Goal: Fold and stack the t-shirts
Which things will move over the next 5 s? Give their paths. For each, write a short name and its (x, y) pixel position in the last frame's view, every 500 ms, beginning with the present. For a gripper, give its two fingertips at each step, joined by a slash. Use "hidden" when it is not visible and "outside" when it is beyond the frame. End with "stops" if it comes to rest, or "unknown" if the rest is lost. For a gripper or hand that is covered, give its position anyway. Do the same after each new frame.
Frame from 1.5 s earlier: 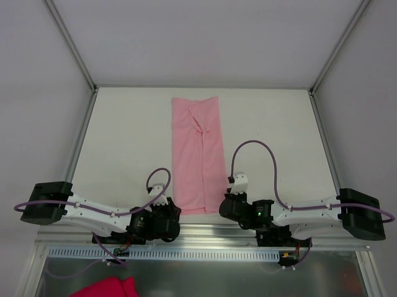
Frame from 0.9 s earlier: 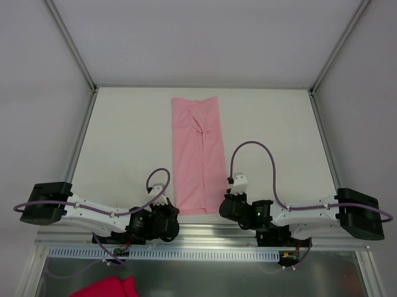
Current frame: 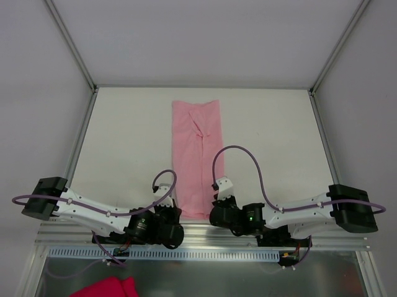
pink t-shirt: (197, 160) (196, 160) (196, 161) (195, 160) (195, 152) (196, 152) (196, 151) (197, 149) (197, 147) stops
robot's left gripper: (180, 209)/(181, 209) (175, 210)/(176, 210) (168, 205)/(169, 205) (166, 203)/(167, 203) (161, 187)/(162, 187) (176, 178)/(176, 178) (173, 171)/(174, 170) (173, 166)/(174, 166) (176, 158)/(177, 158) (177, 154)/(177, 154) (170, 149)/(184, 147)
robot's right gripper: (217, 203)/(217, 203) (221, 203)/(221, 203) (219, 201)/(219, 201) (220, 198)/(220, 198) (218, 185)/(218, 185) (213, 181)/(213, 181) (218, 173)/(218, 173) (211, 160)/(211, 160) (214, 157)/(214, 157) (219, 152)/(219, 152) (215, 143)/(217, 143)

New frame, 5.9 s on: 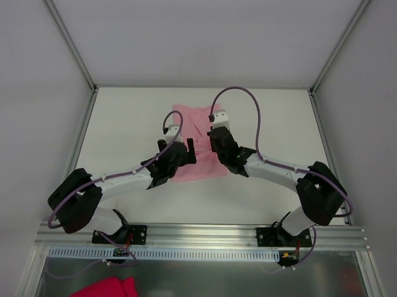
pink t-shirt: (198, 144) (198, 144) (198, 144) (198, 144) (198, 144) (198, 144) (198, 144) (197, 144) (199, 153) stops
robot's left gripper: (176, 151)/(194, 151) (178, 152)/(196, 152) (176, 141)/(192, 138) (182, 133)/(198, 131) (186, 131)/(202, 132) (182, 133)/(199, 133) (181, 133)/(198, 134) (179, 132)/(196, 133) (170, 128)/(189, 128) (172, 134)/(191, 134) (173, 135)/(191, 136)
robot's right gripper: (217, 136)/(217, 136) (214, 147)/(214, 147) (215, 155)/(215, 155) (211, 159)/(211, 159) (214, 169)/(214, 169) (213, 182)/(213, 182) (213, 163)/(213, 163) (213, 164)/(213, 164) (209, 183)/(209, 183) (211, 162)/(213, 161) (211, 152)/(219, 148)

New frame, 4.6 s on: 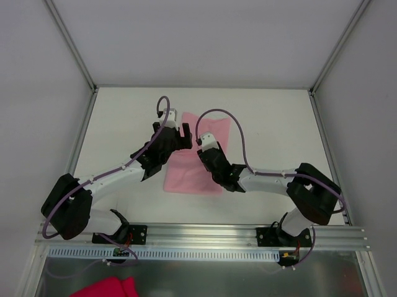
robot's right gripper: (208, 156)/(216, 153) (213, 151)/(218, 149) (215, 152)/(224, 148) (217, 151)/(226, 148) (220, 156)/(229, 155) (216, 154)/(225, 153) (214, 154)/(220, 154) (218, 155)/(218, 155) (221, 150)/(221, 150) (226, 149)/(226, 149) (224, 153)/(227, 152)

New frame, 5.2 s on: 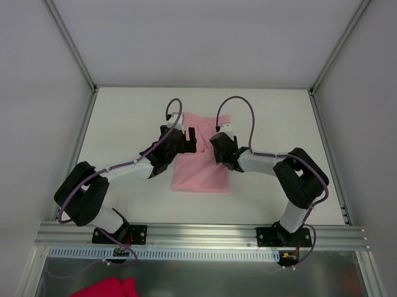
robot's left gripper: (179, 138)/(196, 140) (193, 153)/(193, 153) (198, 160)/(198, 160) (196, 160)/(197, 160) (193, 159)/(194, 159) (191, 158)/(192, 158) (191, 157)/(191, 157) (186, 159)/(186, 159) (184, 152)/(201, 154) (178, 154)/(196, 157) (171, 174)/(188, 176)
robot's right gripper: (221, 154)/(231, 153) (223, 149)/(232, 148) (225, 150)/(225, 150) (219, 161)/(219, 161) (219, 172)/(219, 172) (219, 182)/(219, 182) (225, 178)/(225, 178) (227, 172)/(227, 172) (223, 169)/(231, 167) (223, 172)/(232, 170) (228, 180)/(239, 178)

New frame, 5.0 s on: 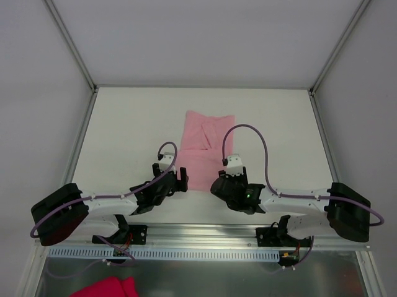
pink t-shirt: (205, 153) (205, 154) (206, 154) (207, 154) (207, 154) (207, 155) (204, 162) (206, 166) (208, 162) (208, 158) (208, 154)
robot's left gripper: (170, 173)/(188, 176) (172, 177)/(189, 180) (174, 178)/(190, 180) (182, 180)/(185, 181) (182, 181)/(185, 181) (183, 181)/(184, 181) (183, 186)/(184, 187) (187, 191)/(188, 192) (185, 182)/(186, 182) (184, 174)/(185, 174) (187, 160)/(188, 160)
robot's right gripper: (228, 180)/(238, 178) (233, 185)/(244, 184) (232, 182)/(243, 182) (231, 182)/(241, 182) (221, 185)/(231, 185) (225, 186)/(225, 186) (227, 189)/(227, 189) (231, 189)/(231, 189) (234, 180)/(234, 180) (233, 170)/(233, 170) (233, 159)/(233, 159)

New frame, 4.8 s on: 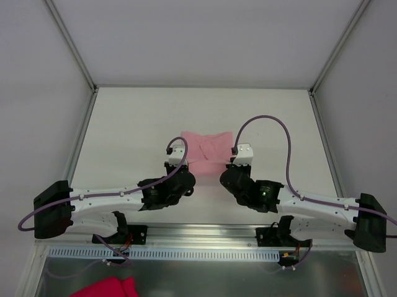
robot's left gripper: (184, 164)/(185, 164) (187, 154)/(188, 154) (187, 148)/(188, 148) (188, 139)/(189, 139) (184, 125)/(204, 125) (193, 123)/(194, 123) (200, 137)/(200, 137) (201, 128)/(202, 128) (200, 125)/(201, 125) (198, 129)/(198, 129) (197, 129)/(198, 129)
robot's right gripper: (233, 164)/(233, 164) (228, 150)/(228, 150) (231, 145)/(231, 145) (226, 134)/(226, 134) (218, 119)/(233, 117) (231, 132)/(231, 132) (230, 136)/(230, 136) (221, 128)/(221, 128) (224, 121)/(224, 121) (223, 125)/(223, 125) (219, 131)/(219, 131)

